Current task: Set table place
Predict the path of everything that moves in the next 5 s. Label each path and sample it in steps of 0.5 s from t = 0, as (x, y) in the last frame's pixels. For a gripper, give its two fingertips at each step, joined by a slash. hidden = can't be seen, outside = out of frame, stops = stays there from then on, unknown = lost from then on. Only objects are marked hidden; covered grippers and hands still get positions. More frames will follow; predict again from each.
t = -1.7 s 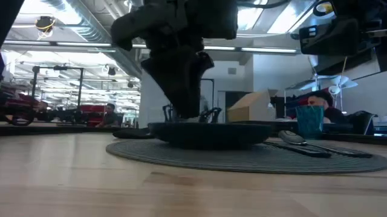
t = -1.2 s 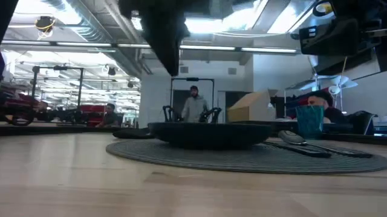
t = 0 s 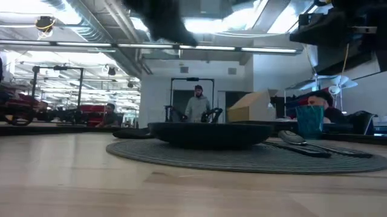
black cloth napkin: (137, 133) (137, 133) (137, 133) (136, 133) (132, 134) (120, 134) (94, 134) (74, 136) (59, 136) (60, 136) (67, 137)
left gripper: (195, 47)/(197, 45) (157, 86)/(159, 84) (134, 118)/(136, 116) (129, 131)/(132, 130) (118, 135)/(122, 133) (101, 135)/(106, 134) (68, 135)/(74, 134) (50, 132)/(56, 131) (62, 112)/(65, 110) (94, 118)/(98, 116) (98, 131)/(102, 129)

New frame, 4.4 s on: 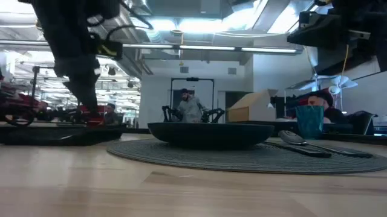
black cloth napkin: (59, 136) (65, 137) (70, 137) (65, 138) stops
left gripper: (94, 115)/(97, 113) (97, 128)/(102, 127) (100, 137)/(105, 135) (93, 136)/(98, 135) (95, 137)/(100, 135) (98, 136)/(103, 134) (113, 127)/(117, 125) (124, 109)/(127, 107) (152, 98)/(155, 95) (160, 88)/(163, 84) (151, 77)/(154, 73)
right gripper: (286, 41)/(287, 38) (286, 41)/(287, 38) (286, 42)/(287, 39) (286, 42)/(287, 39) (286, 42)/(287, 39) (286, 42)/(287, 39) (286, 42)/(287, 39) (284, 44)/(285, 41) (285, 47)/(286, 43) (282, 50)/(284, 47) (277, 54)/(279, 51)

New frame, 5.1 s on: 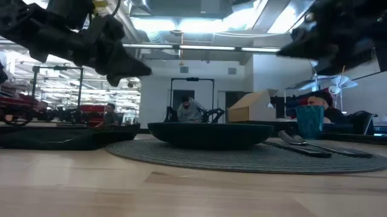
translucent blue cup: (310, 122) (310, 122) (310, 122) (310, 122) (310, 122) (300, 121) (285, 113) (279, 111) (279, 114) stops
right gripper: (276, 55)/(278, 52) (290, 83)/(291, 81) (299, 98)/(301, 95) (303, 105)/(305, 102) (302, 116)/(305, 114) (297, 120)/(300, 118) (286, 113)/(289, 111) (282, 111)/(285, 109) (283, 114)/(286, 112) (283, 115)/(286, 112) (280, 108)/(285, 105)

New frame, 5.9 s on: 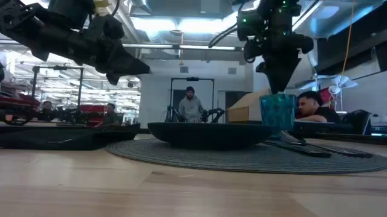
left gripper: (148, 73)/(151, 69) (125, 54)/(127, 51) (117, 54)/(119, 51) (109, 54)/(112, 51) (102, 52)/(105, 48) (99, 49)/(102, 45) (99, 49)/(102, 46) (99, 49)/(102, 46) (99, 49)/(102, 46) (94, 49)/(97, 45) (102, 57)/(104, 53)
right gripper: (274, 95)/(282, 92) (287, 76)/(296, 71) (275, 66)/(280, 63) (265, 60)/(267, 58) (275, 56)/(276, 54) (282, 62)/(284, 60) (288, 107)/(290, 103) (288, 106)/(290, 103) (291, 58)/(292, 56) (299, 49)/(301, 46) (299, 55)/(300, 53)

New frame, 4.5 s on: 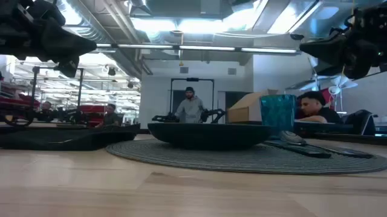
left gripper: (94, 49)/(97, 45) (102, 57)/(104, 53) (108, 67)/(110, 63) (109, 78)/(111, 75) stops
right gripper: (299, 49)/(301, 46) (299, 55)/(300, 53) (298, 61)/(299, 58) (297, 62)/(298, 60) stops

